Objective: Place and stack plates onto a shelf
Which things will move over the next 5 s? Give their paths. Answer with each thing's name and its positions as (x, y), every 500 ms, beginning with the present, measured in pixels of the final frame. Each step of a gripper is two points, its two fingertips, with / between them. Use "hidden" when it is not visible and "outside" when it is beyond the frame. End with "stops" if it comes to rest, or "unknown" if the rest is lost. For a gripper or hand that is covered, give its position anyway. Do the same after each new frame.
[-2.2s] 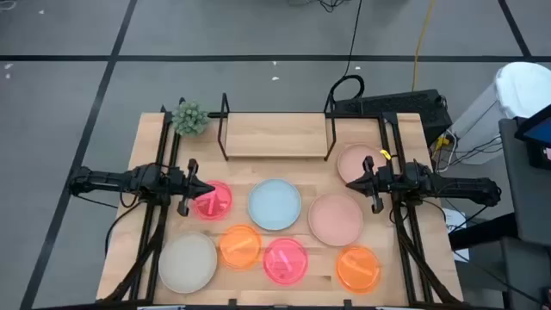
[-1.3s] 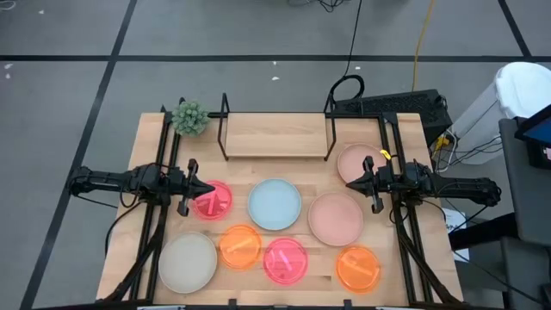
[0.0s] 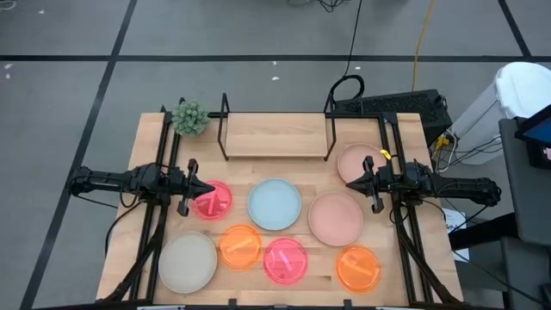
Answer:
robot's left gripper: (215, 190)/(215, 190) (215, 190)/(215, 190) (215, 190)/(215, 190) (215, 190)/(215, 190) (214, 188)/(214, 189) (207, 166)/(207, 167) (221, 152)/(221, 152) (253, 175)/(253, 175) (265, 189)/(266, 190) (263, 197)/(264, 200) (262, 201)/(263, 204)
robot's right gripper: (345, 187)/(345, 187) (345, 188)/(345, 188) (361, 162)/(361, 162) (363, 156)/(363, 156) (349, 160)/(349, 160) (336, 164)/(336, 164) (336, 167)/(336, 167) (348, 180)/(348, 180) (366, 207)/(366, 207) (364, 212)/(370, 208) (361, 209)/(372, 205)

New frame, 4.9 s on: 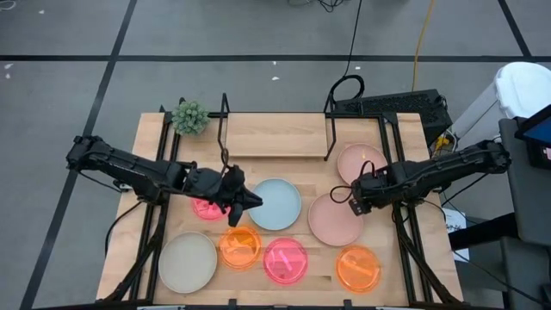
pale pink plate: (336, 219) (336, 219) (336, 219) (333, 224) (323, 218) (318, 190) (312, 160) (311, 141) (310, 135) (302, 131) (300, 133)
robot's left gripper: (262, 201)/(263, 204) (261, 205)/(262, 208) (260, 207)/(261, 210) (258, 205)/(259, 208) (256, 200)/(257, 203) (257, 191)/(258, 194) (265, 174)/(266, 177) (266, 165)/(269, 170) (256, 133)/(266, 144) (264, 133)/(274, 143) (267, 134)/(277, 141)
robot's right gripper: (362, 210)/(372, 206) (355, 215)/(365, 212) (355, 216)/(358, 215) (353, 216)/(353, 216) (343, 214)/(343, 214) (336, 196)/(336, 196) (337, 160)/(337, 160) (336, 142)/(336, 142) (338, 131)/(338, 131) (325, 122)/(325, 122) (324, 123)/(324, 122)

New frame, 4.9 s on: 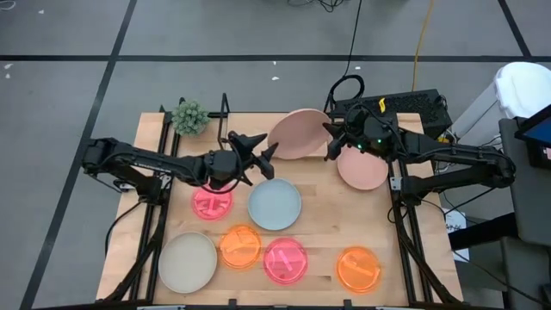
pale pink plate: (300, 133) (298, 130) (297, 131) (293, 132) (286, 129) (284, 124) (277, 105) (279, 88) (274, 97) (270, 120) (259, 128)
robot's left gripper: (268, 134)/(278, 142) (269, 130)/(270, 131) (269, 128)/(270, 128) (265, 133)/(265, 133) (259, 129)/(260, 129) (258, 128)/(258, 128) (249, 110)/(250, 110) (252, 96)/(253, 96) (251, 114)/(252, 114) (243, 144)/(243, 144) (241, 146)/(241, 146)
robot's right gripper: (324, 123)/(324, 123) (324, 121)/(325, 121) (321, 128)/(327, 121) (318, 140)/(328, 128) (326, 148)/(335, 135) (335, 149)/(343, 134) (337, 148)/(345, 133) (339, 147)/(347, 134) (338, 145)/(347, 137) (336, 144)/(346, 134) (334, 144)/(343, 135)

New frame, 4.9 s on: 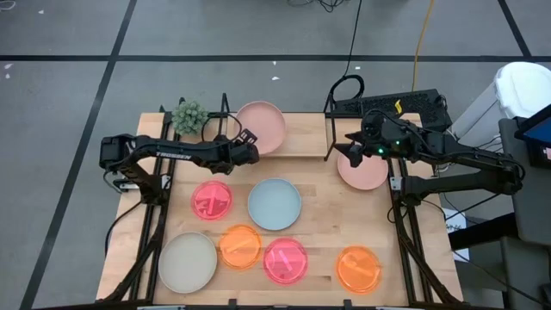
robot's left gripper: (244, 146)/(244, 145) (240, 145)/(240, 144) (239, 141)/(240, 141) (238, 142)/(239, 140) (239, 145)/(241, 142) (240, 145)/(243, 142) (246, 150)/(254, 143) (269, 147)/(276, 144) (283, 131)/(286, 132) (295, 137)/(298, 137) (287, 137)/(290, 138)

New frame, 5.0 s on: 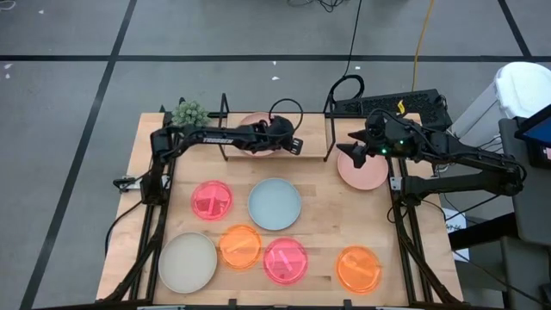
robot's left gripper: (287, 137)/(290, 138) (280, 133)/(284, 134) (288, 124)/(292, 126) (264, 127)/(267, 129) (240, 144)/(242, 147) (229, 167)/(231, 170) (218, 160)/(220, 163) (220, 146)/(222, 149) (222, 146)/(224, 149) (226, 157)/(228, 159) (232, 183)/(234, 185)
robot's right gripper: (337, 145)/(346, 134) (337, 145)/(346, 134) (329, 148)/(337, 137) (324, 152)/(325, 151) (328, 147)/(328, 147) (331, 142)/(331, 142) (333, 143)/(333, 143) (333, 143)/(333, 143) (334, 143)/(334, 143) (338, 165)/(338, 165) (350, 200)/(351, 200)

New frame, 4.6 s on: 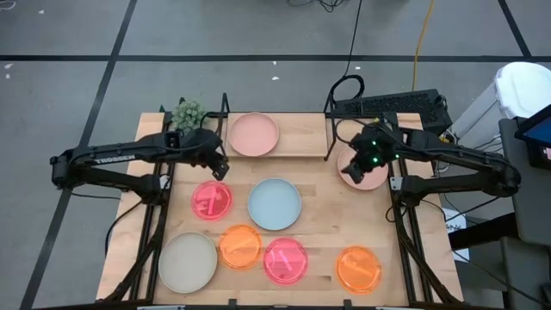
orange divided plate: (357, 269) (357, 269) (357, 269) (357, 269) (357, 269) (357, 269) (357, 269) (357, 269) (357, 269) (351, 269) (340, 269)
robot's left gripper: (226, 159)/(229, 161) (234, 190)/(236, 192) (236, 206)/(237, 208) (239, 215)/(241, 217) (248, 217)/(250, 219) (248, 219)/(250, 221) (248, 219)/(250, 221) (248, 219)/(249, 221) stops
robot's right gripper: (341, 172)/(341, 172) (352, 206)/(352, 205) (354, 230)/(355, 224) (352, 240)/(349, 231) (361, 248)/(358, 240) (364, 249)/(362, 242) (365, 250)/(364, 244) (367, 253)/(366, 247) (364, 253)/(364, 250) (364, 252)/(364, 251) (351, 254)/(351, 254)

